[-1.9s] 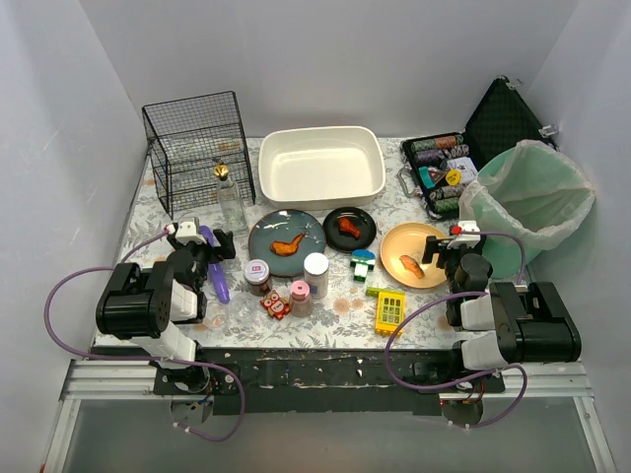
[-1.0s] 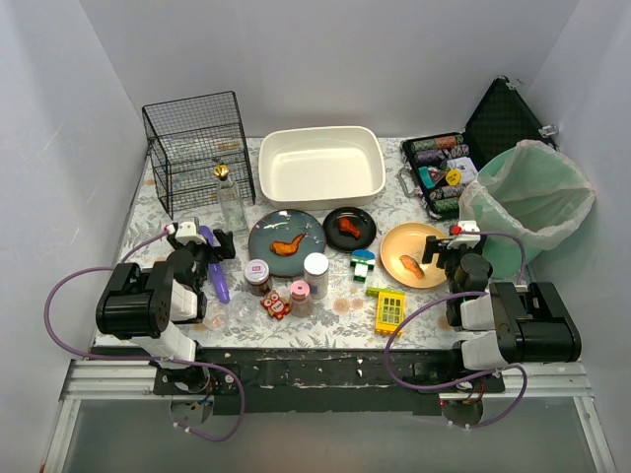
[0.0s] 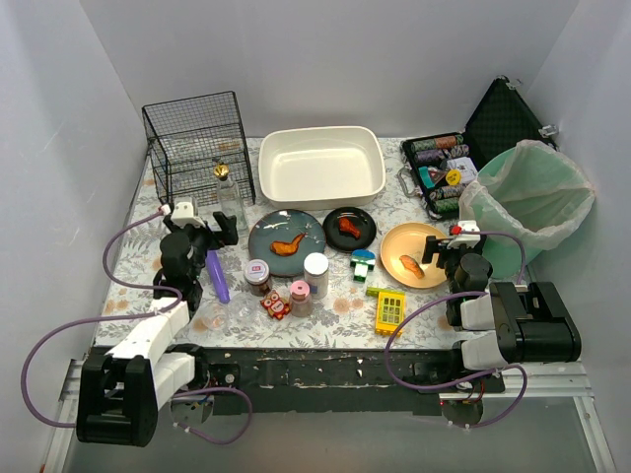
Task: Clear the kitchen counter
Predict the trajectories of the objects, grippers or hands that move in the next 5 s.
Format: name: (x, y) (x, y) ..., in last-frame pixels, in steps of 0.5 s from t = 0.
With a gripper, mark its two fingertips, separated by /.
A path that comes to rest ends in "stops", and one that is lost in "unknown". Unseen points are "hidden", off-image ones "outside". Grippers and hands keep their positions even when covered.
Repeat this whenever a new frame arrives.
glass bottle with gold spout: (230, 200) (230, 200) (230, 200) (230, 200) (229, 194) (223, 170) (212, 140) (208, 117) (209, 113) (210, 120) (215, 141)
robot's left gripper: (205, 217)/(236, 216) (218, 212)/(250, 209) (220, 208)/(251, 204) (224, 198)/(244, 194) (223, 194)/(242, 190) (219, 171)/(238, 168) (204, 130)/(225, 125) (204, 115)/(224, 111) (205, 103)/(224, 99) (208, 116)/(226, 113) (211, 138)/(229, 135)

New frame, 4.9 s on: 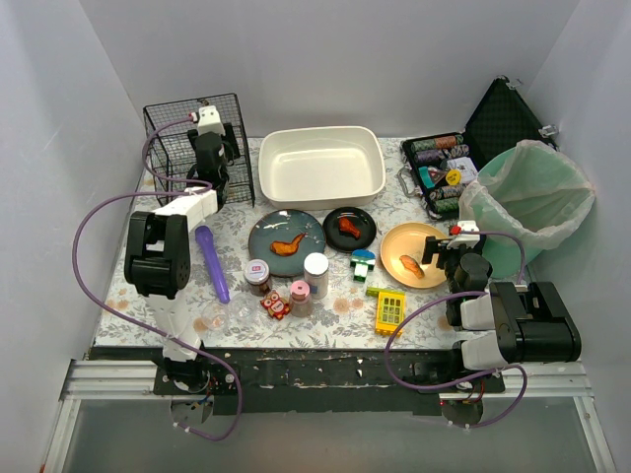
robot's left gripper: (211, 138)/(229, 135) (213, 142)/(231, 138) (205, 139)/(236, 134) (192, 149)/(224, 139) (182, 174)/(216, 162) (201, 193)/(232, 182) (219, 207)/(249, 197) (251, 213)/(282, 209) (291, 231)/(323, 236) (300, 251)/(333, 257) (303, 260)/(335, 268)
robot's right gripper: (429, 238)/(462, 237) (429, 238)/(462, 237) (429, 238)/(462, 237) (429, 238)/(462, 237) (431, 223)/(464, 225) (429, 220)/(460, 231) (400, 243)/(431, 249) (388, 191)/(424, 194) (405, 180)/(444, 184) (406, 184)/(444, 188) (404, 188)/(442, 192)

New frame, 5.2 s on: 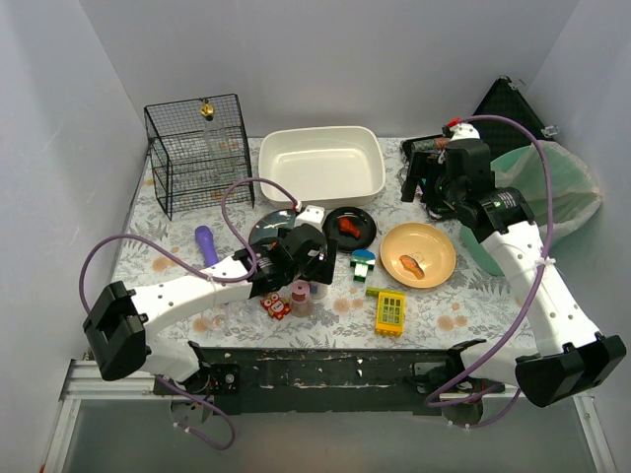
tall white-lidded jar with blue label: (317, 275) (316, 274) (300, 223) (198, 162) (177, 143) (182, 139) (189, 144) (194, 155) (200, 159) stops
robot's left gripper: (304, 261)/(333, 268) (312, 260)/(332, 266) (306, 214)/(328, 219) (171, 142)/(192, 132) (156, 131)/(174, 120) (163, 121)/(181, 111) (173, 134)/(190, 125) (179, 142)/(197, 133) (181, 147)/(203, 134) (175, 163)/(203, 145) (241, 246)/(273, 235)
robot's right gripper: (404, 188)/(441, 192) (404, 189)/(441, 193) (404, 189)/(441, 193) (402, 192)/(438, 195) (402, 194)/(438, 197) (401, 195)/(437, 198) (400, 196)/(435, 198) (399, 197)/(434, 198) (399, 197)/(435, 199) (398, 199)/(434, 201) (380, 227)/(414, 225)

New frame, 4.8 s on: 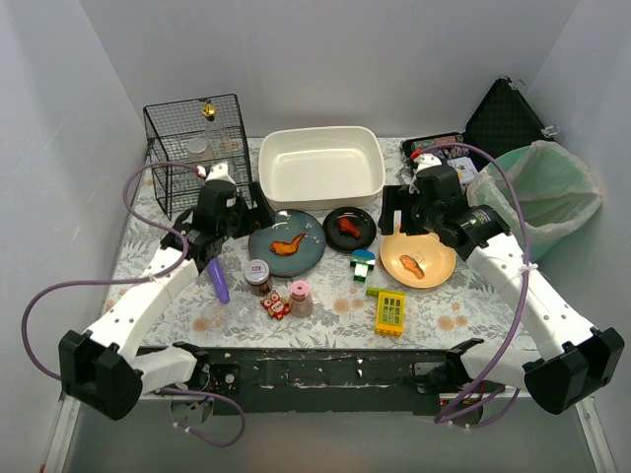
dark brown jar with white lid: (258, 277) (258, 277) (258, 277) (258, 277) (258, 246) (239, 199) (217, 175) (219, 170) (222, 176) (224, 183) (224, 184)
robot's left gripper: (244, 222)/(275, 212) (245, 257)/(277, 248) (247, 275)/(276, 269) (250, 276)/(271, 271) (249, 266)/(270, 262) (214, 186)/(235, 179) (201, 163)/(221, 156) (207, 161)/(227, 155) (209, 166)/(228, 160) (214, 178)/(232, 173) (214, 177)/(233, 173)
robot's right gripper: (380, 223)/(414, 221) (379, 224)/(413, 223) (378, 225)/(412, 224) (379, 232)/(412, 231) (381, 238)/(413, 237) stops

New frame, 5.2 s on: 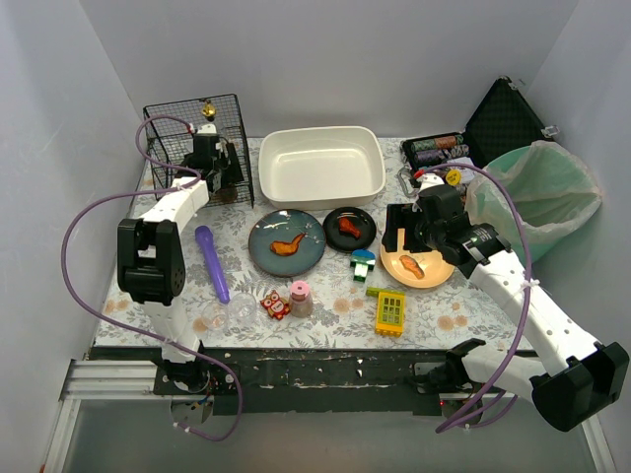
spice jar with pink lid: (301, 299) (301, 299) (301, 299) (301, 299) (301, 299) (301, 299) (301, 298) (298, 291) (269, 228) (189, 179) (169, 173)
robot's left gripper: (213, 179)/(237, 173) (209, 179)/(238, 170) (247, 206)/(280, 200) (291, 282)/(325, 284) (284, 297)/(319, 301) (292, 296)/(318, 299) (294, 293)/(314, 295) (295, 289)/(311, 291) (261, 219)/(276, 215) (170, 178)/(183, 170) (155, 167)/(168, 158)
robot's right gripper: (384, 240)/(417, 238) (384, 240)/(417, 238) (384, 243)/(417, 241) (384, 263)/(415, 262) (384, 263)/(415, 263) (383, 264)/(414, 263) (383, 264)/(413, 263) (383, 264)/(413, 264) (382, 266)/(412, 266) stops

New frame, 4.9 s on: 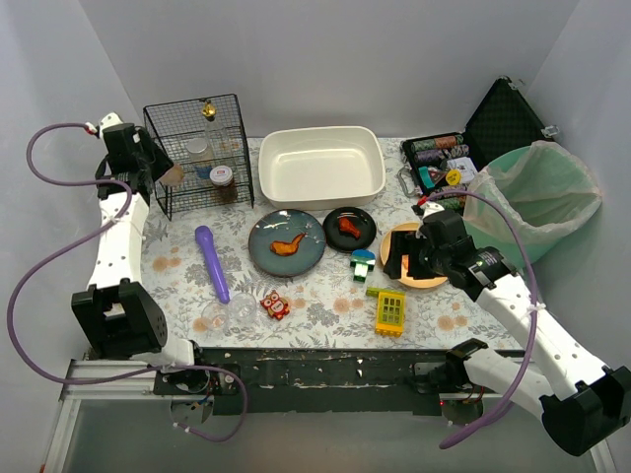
spice jar with pink lid: (166, 170) (179, 181) (190, 186) (198, 188) stops
robot's left gripper: (153, 168)/(165, 158) (164, 175)/(176, 167) (179, 179)/(191, 172) (179, 180)/(199, 169) (172, 175)/(199, 159) (220, 218)/(249, 207) (233, 248)/(259, 237) (238, 247)/(264, 237) (240, 248)/(266, 240) stops
robot's right gripper: (385, 269)/(415, 267) (388, 269)/(420, 267) (389, 269)/(420, 267) (390, 269)/(422, 267) (390, 268)/(422, 266) (384, 270)/(417, 270) (374, 266)/(404, 267) (402, 265)/(434, 277) (426, 271)/(449, 293) (431, 280)/(442, 294) (437, 283)/(437, 283)

